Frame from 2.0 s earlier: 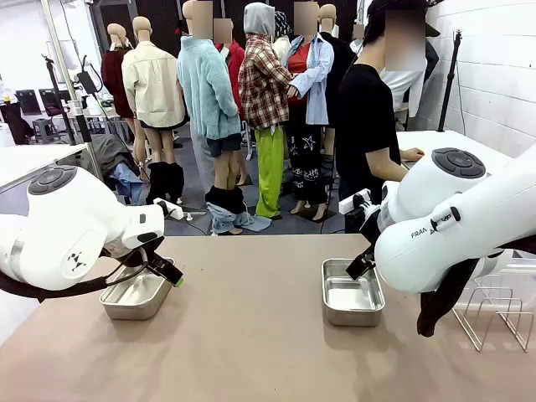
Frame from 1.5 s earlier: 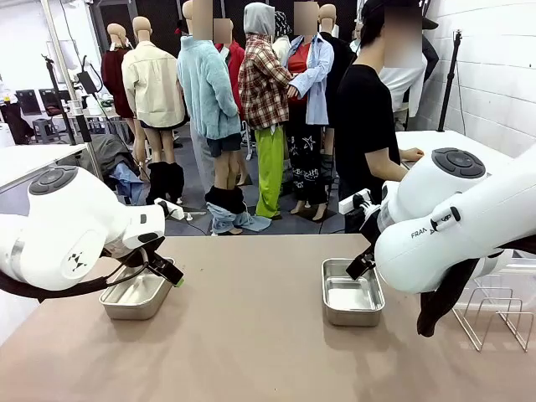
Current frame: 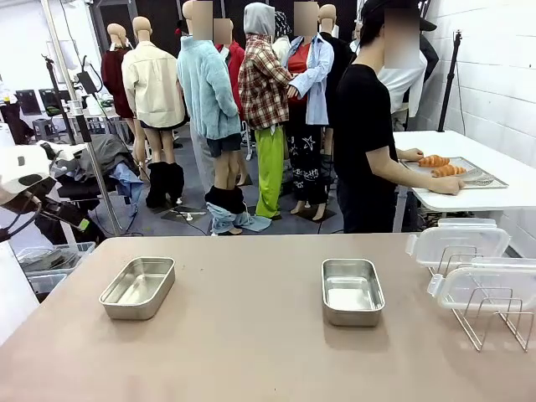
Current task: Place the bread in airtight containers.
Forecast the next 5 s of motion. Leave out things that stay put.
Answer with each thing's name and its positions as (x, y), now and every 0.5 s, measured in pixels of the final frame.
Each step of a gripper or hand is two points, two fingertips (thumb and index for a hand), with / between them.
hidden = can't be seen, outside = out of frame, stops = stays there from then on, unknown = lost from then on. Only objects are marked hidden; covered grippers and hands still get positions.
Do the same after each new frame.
metal baking tray: (452, 173) (440, 171) (436, 164) (416, 173) (377, 178) (316, 188) (284, 200) (281, 209) (265, 215) (261, 220) (266, 218)
golden croissant: (448, 171) (434, 167) (428, 159) (403, 168) (363, 171) (303, 182) (272, 194) (269, 201) (252, 207) (247, 212) (251, 211)
golden croissant: (434, 162) (422, 157) (425, 151) (425, 162) (393, 168) (344, 182) (320, 197) (324, 203) (311, 209) stops
metal tongs: (471, 178) (453, 175) (441, 169) (395, 176) (348, 177) (279, 184) (245, 193) (235, 200) (218, 206) (211, 212) (215, 210)
hand on the left: (461, 179)/(465, 185) (443, 176)/(447, 181) (425, 169)/(430, 174) (374, 172)/(378, 178) (326, 172)/(329, 178) (268, 176)/(266, 184) (240, 183)/(234, 192) (234, 189)/(228, 198) (212, 195)/(206, 203) (205, 201)/(198, 210) (209, 200)/(202, 209)
hand on the right: (417, 153)/(423, 157) (407, 150)/(413, 152) (413, 142)/(420, 144) (425, 151)/(433, 153) (399, 158)/(406, 163) (359, 176)/(366, 180) (340, 193)/(347, 197) (348, 201)/(354, 204) (334, 206)/(343, 209) stops

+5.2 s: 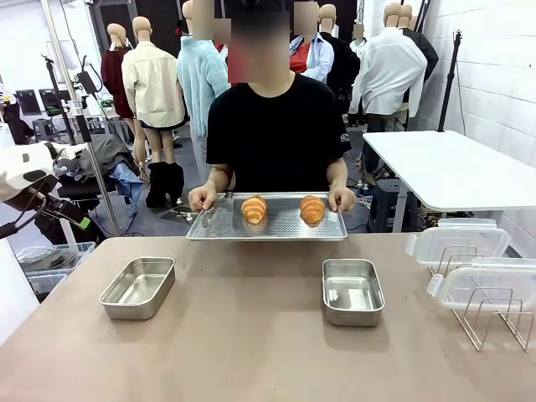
metal baking tray: (269, 216) (277, 214) (284, 211) (292, 209) (291, 209) stops
golden croissant: (254, 209) (261, 207) (269, 204) (276, 202) stops
golden croissant: (312, 209) (319, 207) (326, 205) stops
metal tongs: (218, 209) (226, 205) (235, 202) (244, 199) (243, 199) stops
hand on the left: (211, 199)/(205, 209) (219, 198)/(213, 207) (227, 196)/(221, 205) (234, 194)/(229, 203) stops
hand on the right: (333, 208)/(342, 209) (340, 205)/(348, 208) (347, 202)/(355, 207) (354, 199)/(362, 205) (353, 199)/(361, 205) stops
robot's left gripper: (85, 224)/(55, 214) (94, 195)/(61, 182) (103, 219)/(67, 209) (109, 226)/(73, 219) (121, 251)/(87, 245) (134, 272)/(101, 269) (138, 276)/(106, 274) (141, 281)/(110, 280) (143, 284)/(112, 284) (143, 283)/(116, 283) (136, 286)/(125, 286)
robot's right gripper: outside (534, 87)/(484, 101) (443, 153)/(399, 161) (439, 167)/(394, 173) (410, 203)/(369, 208) (398, 258)/(360, 262) (402, 271)/(364, 275) (400, 273)/(362, 277) (393, 288)/(356, 291) (387, 290)/(357, 293) (377, 293)/(367, 294)

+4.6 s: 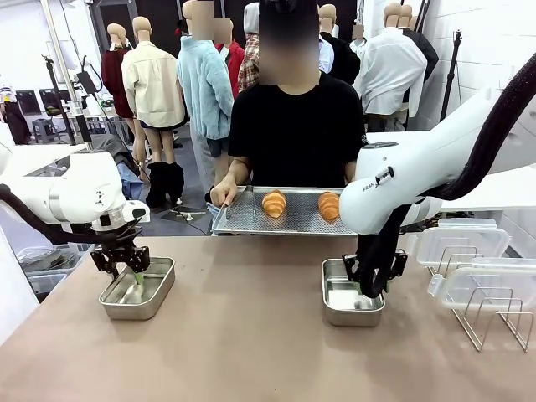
stainless steel container: (138, 288) (139, 288) (140, 288) (141, 286) (145, 272) (148, 253) (150, 236) stops
stainless steel container: (353, 292) (353, 293) (353, 293) (352, 290) (352, 275) (353, 251) (356, 231) stops
metal baking tray: (288, 211) (288, 210) (287, 210) (287, 209) (287, 208) (287, 208) (285, 212) (285, 219) stops
golden croissant: (274, 203) (273, 203) (273, 203) (272, 202) (273, 200) (272, 201) (271, 206) (271, 212) (267, 211) (246, 187) (206, 191)
metal tongs: (240, 202) (239, 202) (239, 201) (239, 201) (239, 199) (239, 200) (239, 206) (248, 206) (259, 192) (237, 174) (203, 178)
hand on the left: (233, 196)/(227, 204) (233, 195)/(227, 204) (232, 195)/(226, 203) (232, 194)/(226, 202) (231, 191)/(224, 200) (239, 190)/(227, 199) (251, 196)/(233, 201) (257, 196)/(239, 202) (263, 178)/(248, 190) (244, 164)/(228, 176) (218, 167)/(199, 173)
robot's left gripper: (142, 284)/(118, 283) (135, 286)/(126, 286) (131, 286)/(129, 286) (131, 286)/(130, 286) (131, 286)/(130, 286) (135, 250)/(134, 250) (137, 236)/(136, 236) stops
robot's right gripper: (385, 291)/(359, 293) (376, 293)/(369, 293) (374, 291)/(373, 291) (374, 291)/(373, 291) (374, 291)/(373, 291) (376, 244)/(375, 244) (379, 232)/(378, 232) stops

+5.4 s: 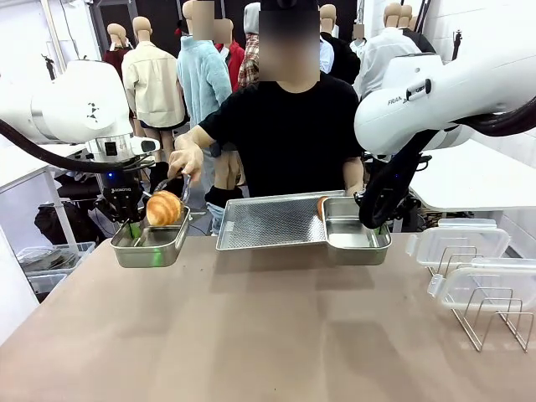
stainless steel container: (151, 237) (151, 237) (151, 237) (151, 237) (151, 237) (151, 237) (151, 237) (151, 240) (153, 256) (154, 272) (156, 286)
metal baking tray: (287, 220) (285, 222) (283, 223) (283, 224) (283, 222) (277, 220) (273, 220) (272, 219) (285, 218) (297, 216) (308, 216)
golden croissant: (164, 209) (164, 214) (164, 219) (162, 227) (158, 236) (158, 236) (158, 236) (159, 239) (160, 256) (161, 272) (163, 286)
golden croissant: (330, 211) (328, 212) (325, 212) (325, 212) (325, 212) (320, 212) (315, 211) (311, 211) hidden hidden hidden
metal tongs: (171, 193) (170, 195) (170, 198) (179, 186) (208, 168) (242, 200) (240, 204) (241, 206) (257, 205) (273, 203) (285, 202)
hand on the left: (194, 178)/(171, 177) (195, 179)/(170, 179) (196, 180)/(170, 181) (203, 172)/(176, 174) (221, 164)/(199, 166) (246, 192)/(232, 199) (242, 195)/(229, 203) (243, 197)/(230, 206) (259, 195)/(246, 203) (275, 193)/(261, 201) (287, 192)/(274, 200)
hand on the right: (350, 199)/(358, 205) (348, 200)/(356, 206) (347, 200)/(355, 206) (346, 200)/(355, 206) (346, 201)/(354, 207) (342, 203)/(350, 209) (337, 204)/(345, 210) (333, 204)/(342, 210) outside outside outside
robot's left gripper: (137, 236)/(135, 236) (137, 236)/(135, 236) (137, 236)/(135, 236) (137, 236)/(135, 236) (137, 236)/(135, 236) (137, 236)/(135, 236) (137, 236)/(135, 236) (137, 236)/(135, 236) (139, 244)/(137, 244) (138, 277)/(137, 277) (143, 285)/(142, 285)

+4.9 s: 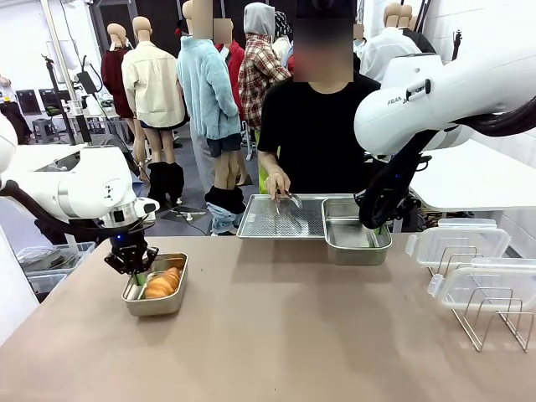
metal baking tray: (307, 215) (307, 219) (301, 219) (299, 218) (296, 216) (294, 215) (293, 218) (293, 217) (295, 216) stops
golden croissant: hidden hidden hidden hidden hidden (333, 207) (333, 209) (332, 207) (322, 169) (334, 199) (341, 221)
metal tongs: (286, 201) (284, 204) (279, 207) (278, 207) (277, 207) (280, 205) (300, 193) (307, 193) (297, 168) (308, 183) (300, 174)
hand on the left: (287, 192)/(274, 199) (286, 195)/(272, 202) (280, 196)/(266, 204) (279, 195)/(264, 204) (277, 195)/(262, 204) (279, 192)/(265, 203) (295, 180)/(286, 195) (299, 183)/(295, 195) (286, 162)/(285, 177) (299, 169)/(292, 186) (292, 164)/(284, 183)
hand on the right: outside outside (364, 205)/(372, 210) (361, 203)/(369, 208) (358, 201)/(366, 207) stops
robot's left gripper: (142, 285)/(141, 285) (150, 282)/(137, 283) (151, 260)/(125, 263) (131, 238)/(104, 242) (68, 219)/(39, 225) stops

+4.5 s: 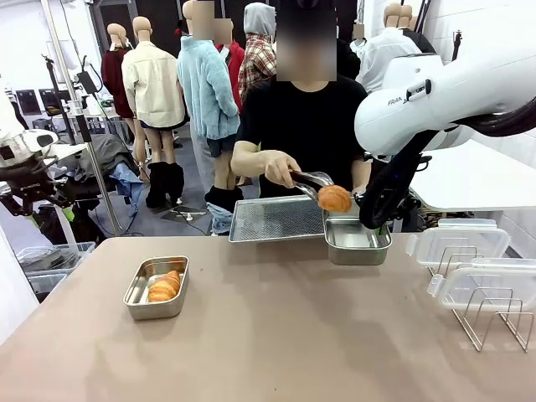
stainless steel container: (356, 231) (356, 231) (356, 231) (356, 231) (356, 231) (356, 231) (354, 243) (350, 270) (348, 284) stops
metal baking tray: (297, 217) (298, 217) (296, 217) (288, 218) (279, 221) (274, 222) (275, 220) (281, 220) (300, 214) (330, 200) (360, 185)
golden croissant: (334, 199) (341, 221) (345, 234) (345, 234) (345, 234) (345, 234) (344, 246) (341, 273) (339, 287) (337, 285) (335, 284)
metal tongs: (308, 183) (300, 174) (286, 183) (269, 206) (261, 211) (258, 213) (261, 212) (268, 213) (273, 214) hidden hidden
hand on the left: (299, 169)/(292, 186) (292, 164)/(284, 183) (279, 175)/(271, 191) (262, 197)/(254, 210) (254, 201)/(246, 214) (251, 202)/(241, 215) (253, 201)/(243, 214) (260, 202)/(250, 215) (279, 199)/(270, 211) (313, 186)/(309, 196) (347, 174)/(348, 181)
hand on the right: (356, 199)/(363, 205) (356, 199)/(363, 205) (355, 200)/(362, 206) (349, 202)/(357, 208) (341, 204)/(349, 209) (336, 205)/(344, 210) (335, 205)/(343, 210) (338, 205)/(345, 211) (341, 203)/(348, 209) outside outside
robot's right gripper: (379, 233)/(378, 233) (379, 233)/(378, 233) (379, 233)/(378, 233) (379, 233)/(378, 233) (379, 233)/(378, 233) (379, 233)/(378, 233) (379, 236)/(377, 236) (372, 273)/(371, 273) (367, 284)/(366, 284) (369, 282)/(354, 282) (378, 278)/(347, 278)

